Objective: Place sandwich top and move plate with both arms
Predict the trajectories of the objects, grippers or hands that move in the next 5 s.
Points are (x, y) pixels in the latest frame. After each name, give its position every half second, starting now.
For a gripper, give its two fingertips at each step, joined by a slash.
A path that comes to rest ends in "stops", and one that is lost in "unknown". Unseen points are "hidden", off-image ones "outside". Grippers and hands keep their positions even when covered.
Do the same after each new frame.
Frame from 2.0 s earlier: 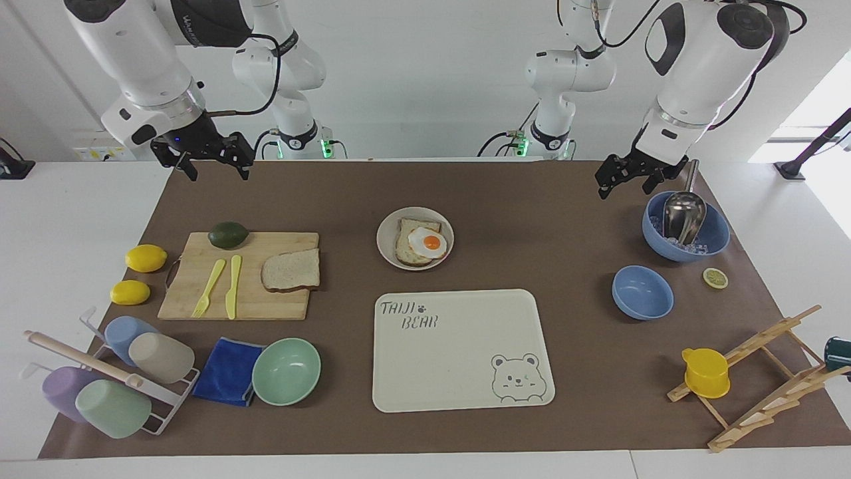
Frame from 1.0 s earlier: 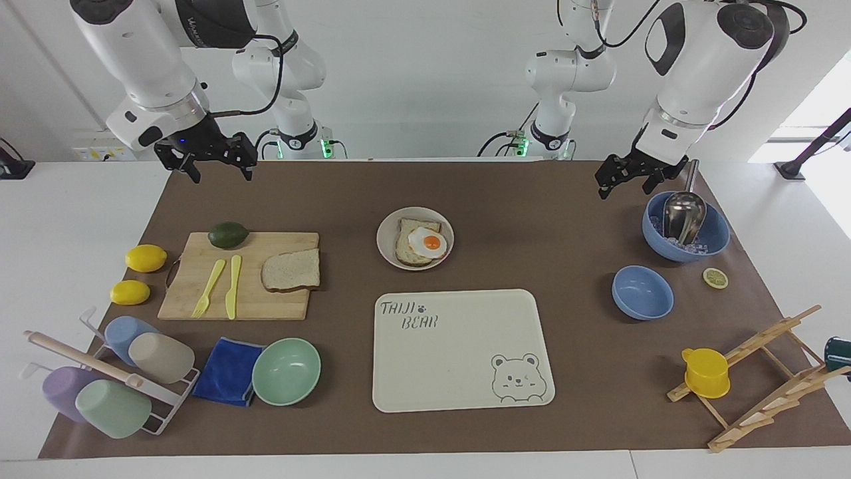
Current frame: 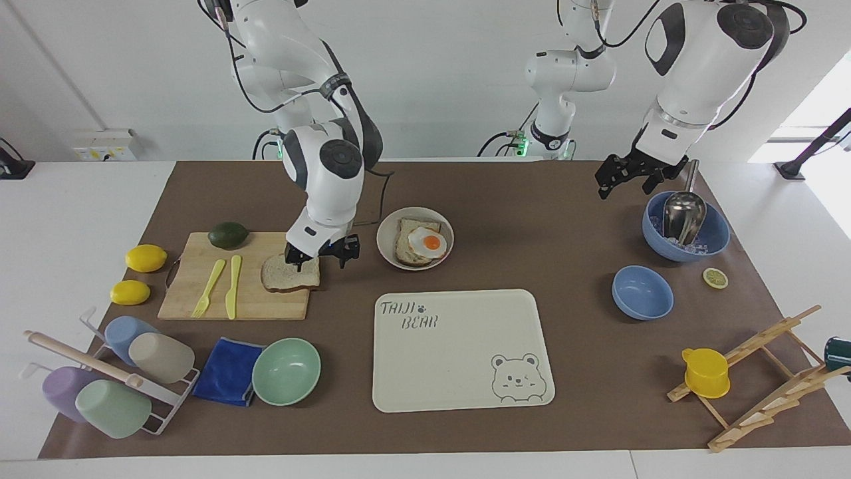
plain bread slice: (291, 270) (291, 270) (291, 271) (291, 271) (290, 271) (337, 247) (392, 225) (410, 234) stops
robot's right gripper: (301, 268)/(340, 264) (303, 279)/(339, 278) (302, 277)/(336, 275) (297, 274)/(326, 273) (309, 271)/(316, 271) (355, 239)/(358, 239) (411, 218)/(413, 218) (426, 226)/(428, 225) (431, 226)/(433, 226) (429, 224)/(448, 222) (366, 227)/(406, 229)

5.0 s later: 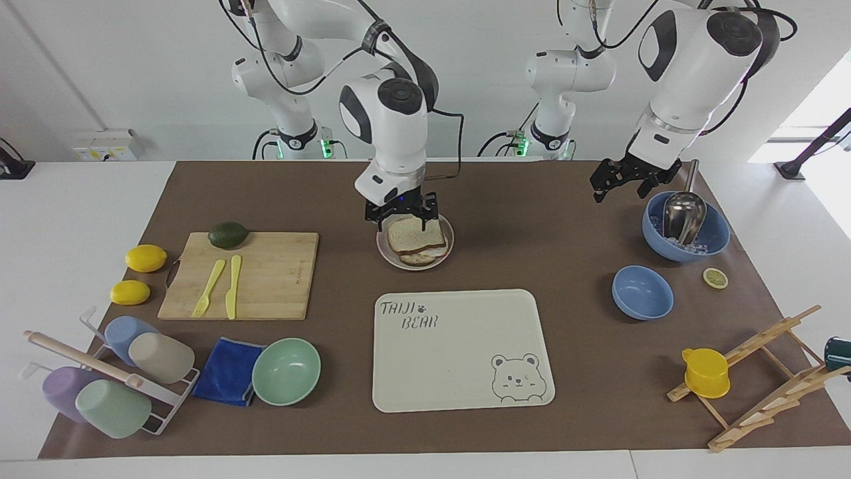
robot's left gripper: (594, 202)/(633, 198) (516, 223)/(552, 220) (470, 246)/(503, 243) (455, 245)/(484, 244) (450, 242)/(473, 241) (448, 240)/(468, 240) (446, 241)/(465, 240) (446, 240)/(458, 239) stops
robot's right gripper: (366, 227)/(406, 229) (286, 192)/(330, 193) (246, 185)/(291, 185) (241, 183)/(285, 184) (232, 182)/(276, 182) (229, 179)/(274, 179) (195, 184)/(241, 184) stops

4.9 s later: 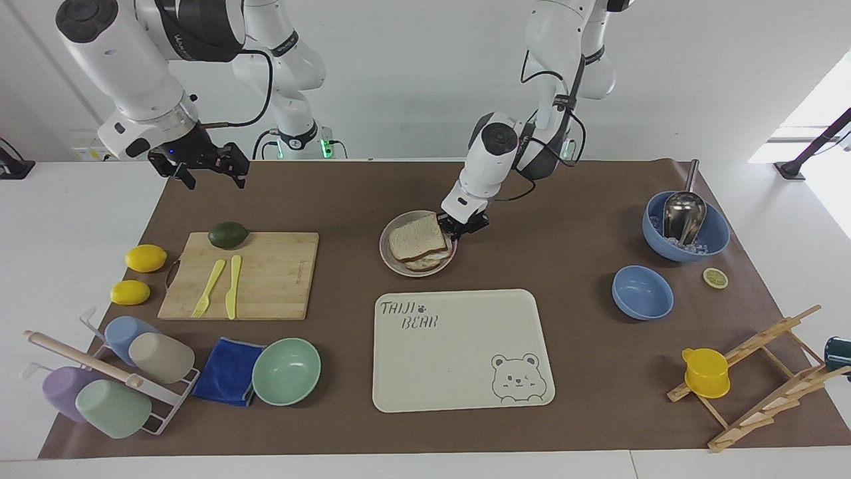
plain bread slice: (418, 238) (423, 244) (439, 262) (455, 313) (460, 342) (456, 340) stops
round plate with bread and fried egg: (418, 243) (424, 247) (441, 265) (459, 313) (465, 341) stops
robot's left gripper: (451, 239)/(453, 239) (459, 240)/(460, 240) (480, 253)/(482, 253) (498, 296)/(499, 295) (504, 326)/(505, 325) (499, 324)/(500, 324) (484, 323)/(508, 318) (506, 313)/(539, 307) (558, 279)/(596, 272) (591, 236)/(632, 230) (607, 201)/(649, 196)

